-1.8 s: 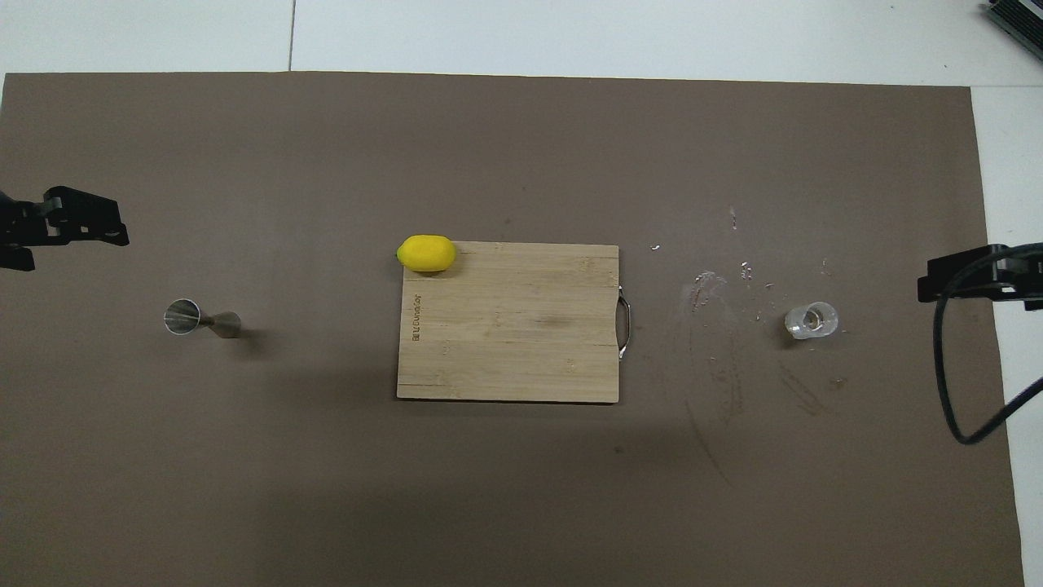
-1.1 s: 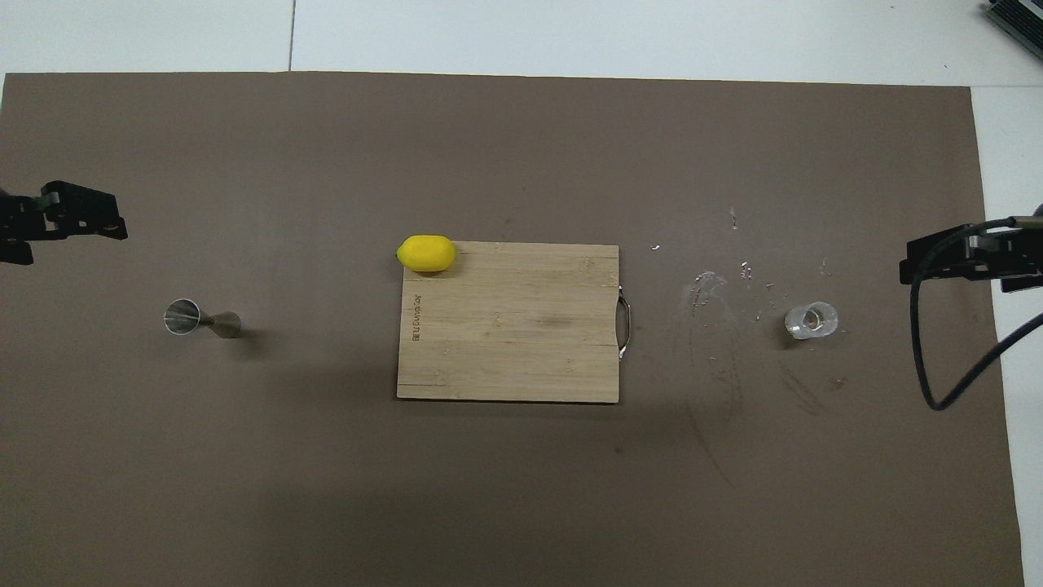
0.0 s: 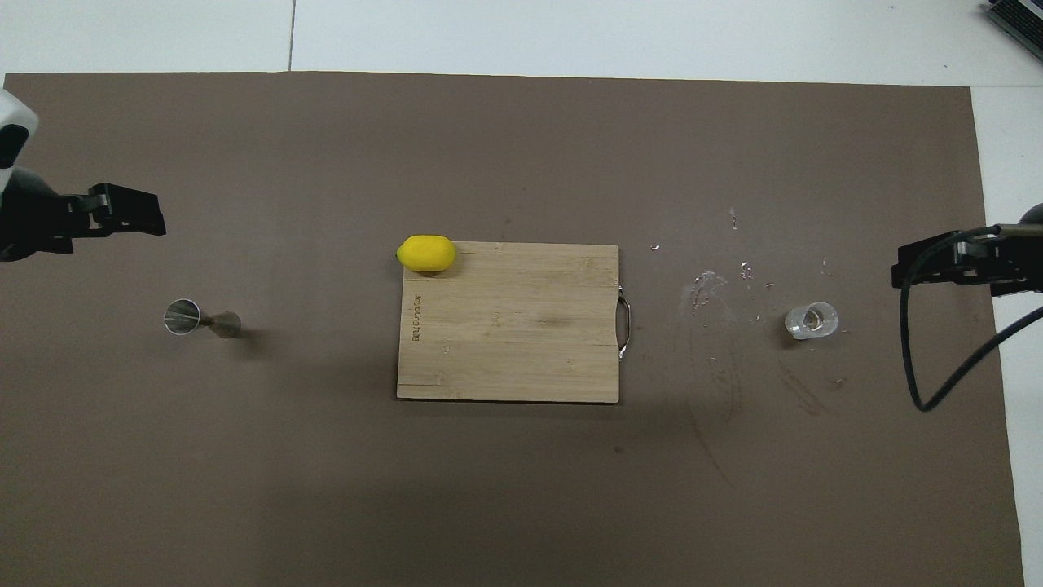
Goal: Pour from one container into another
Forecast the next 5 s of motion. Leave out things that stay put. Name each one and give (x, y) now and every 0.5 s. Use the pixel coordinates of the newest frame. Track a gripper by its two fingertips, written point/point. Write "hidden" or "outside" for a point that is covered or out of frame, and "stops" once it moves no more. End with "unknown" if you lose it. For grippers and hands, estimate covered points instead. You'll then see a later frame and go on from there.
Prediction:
robot's left gripper: (153, 223)/(65, 241) (210, 207)/(124, 216) (180, 235)/(117, 227) (156, 281)/(127, 234) (149, 313)/(151, 269) (151, 317)/(159, 266) (170, 331)/(178, 272) (173, 342)/(178, 282) (177, 345)/(181, 283) (179, 347)/(182, 284) (185, 346)/(188, 290)
robot's right gripper: (993, 284)/(899, 276) (989, 284)/(896, 276) (987, 282)/(895, 274) (983, 283)/(892, 276) (983, 287)/(891, 279) (986, 293)/(894, 285) (990, 294)/(898, 286) (989, 296)/(898, 288) (986, 300)/(895, 291) stops

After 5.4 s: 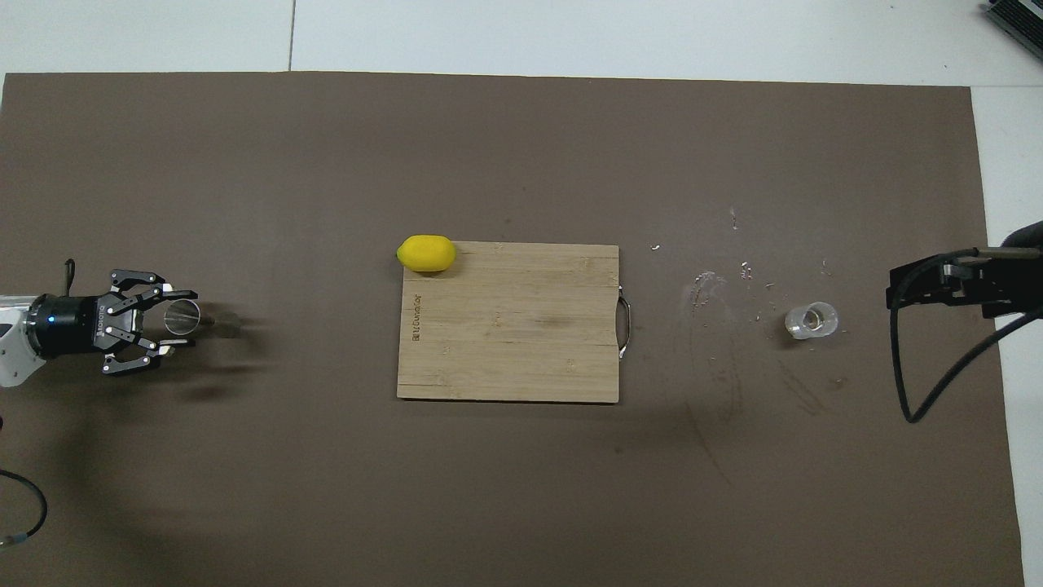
steel jigger: (202, 320) (205, 320) (252, 315) (316, 321) (407, 315) (502, 309) (552, 323) (562, 328) stops
robot's left gripper: (189, 340)/(191, 295) (194, 334)/(196, 301) (243, 328)/(248, 294) (308, 334)/(314, 298) (409, 332)/(410, 296) (512, 321)/(506, 287) (574, 337)/(563, 303) (576, 339)/(564, 307) (532, 334)/(511, 274) (425, 325)/(413, 264) (290, 338)/(290, 274)
robot's right gripper: (984, 307)/(893, 298) (984, 308)/(893, 299) (984, 308)/(894, 300) (984, 308)/(894, 300) (984, 308)/(894, 300) (984, 307)/(894, 299) (974, 305)/(884, 288) (942, 316)/(868, 269) (912, 314)/(878, 245) (875, 321)/(858, 258) (874, 338)/(856, 281)

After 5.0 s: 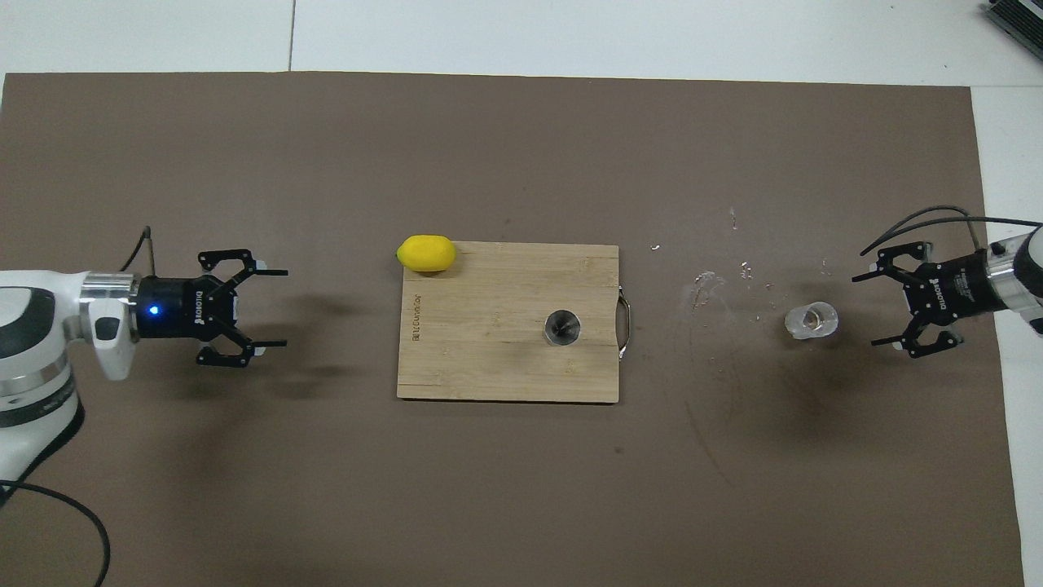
small clear glass: (810, 321) (810, 321) (810, 321) (811, 321) (813, 320) (783, 304) (712, 287) (642, 286) (612, 295) (598, 302) (590, 308)
robot's left gripper: (284, 337)/(285, 273) (136, 323)/(151, 258) (55, 297)/(79, 225) (70, 296)/(65, 222) (75, 288)/(40, 232) (102, 277)/(37, 254) (158, 266)/(81, 275) (157, 265)/(80, 275) (106, 260)/(18, 279) (106, 257)/(16, 275) (141, 261)/(50, 274)
robot's right gripper: (874, 339)/(855, 282) (845, 343)/(829, 288) (824, 348)/(810, 293) (812, 353)/(798, 301) (801, 340)/(794, 311) (778, 321)/(772, 289) (701, 306)/(698, 272) (635, 305)/(632, 271) (615, 315)/(610, 281) (607, 319)/(601, 284) (602, 323)/(592, 289)

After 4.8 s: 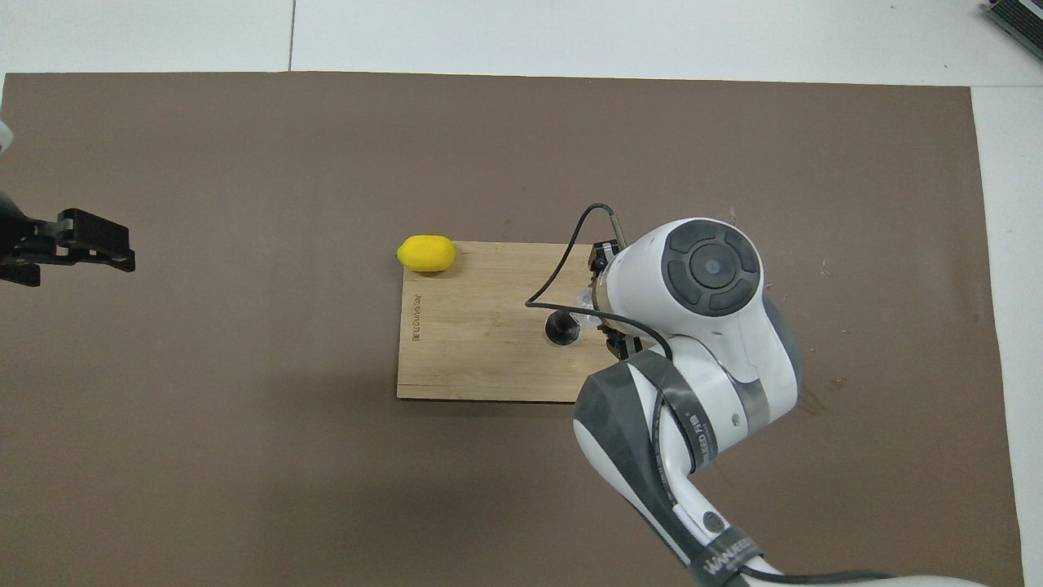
small clear glass: (592, 307) (587, 311) hidden hidden hidden (585, 313) (593, 314) (644, 309) (710, 304) (737, 308) (744, 314)
robot's right gripper: (604, 322)/(596, 288) (607, 318)/(596, 285) (605, 318)/(593, 285) (608, 316)/(596, 284) (608, 316)/(596, 284) (604, 320)/(592, 287) (606, 325)/(597, 291) (646, 326)/(638, 294) (710, 322)/(704, 291) (728, 326)/(724, 296) (735, 330)/(730, 300)

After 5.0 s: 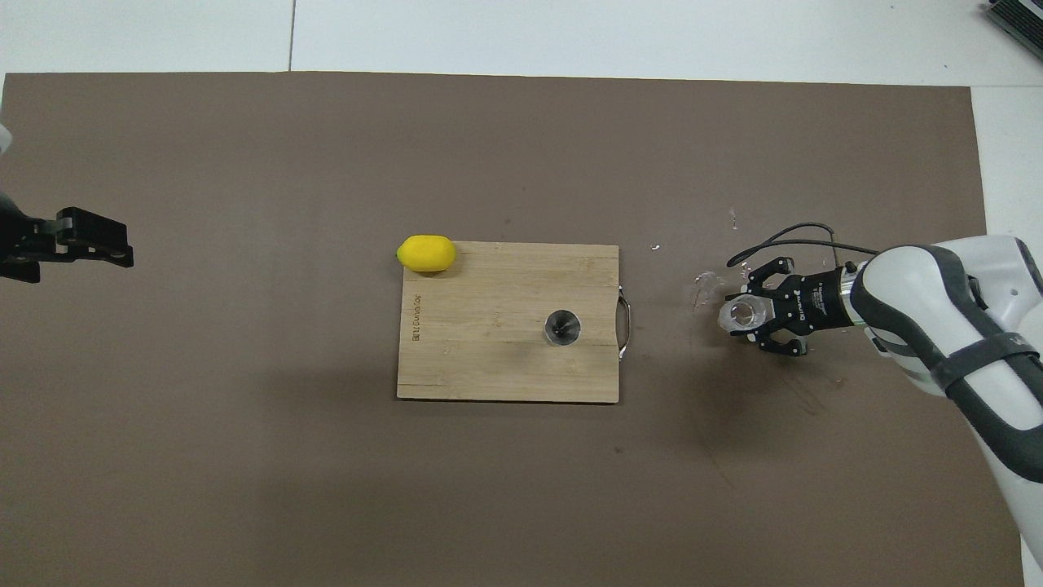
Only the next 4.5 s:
robot's right gripper: (733, 330)/(729, 300) (750, 344)/(744, 296) (776, 344)/(771, 288) (820, 341)/(799, 285) (809, 330)/(757, 297) (856, 307)/(788, 285) (937, 274)/(857, 254) (959, 270)/(873, 256) stops

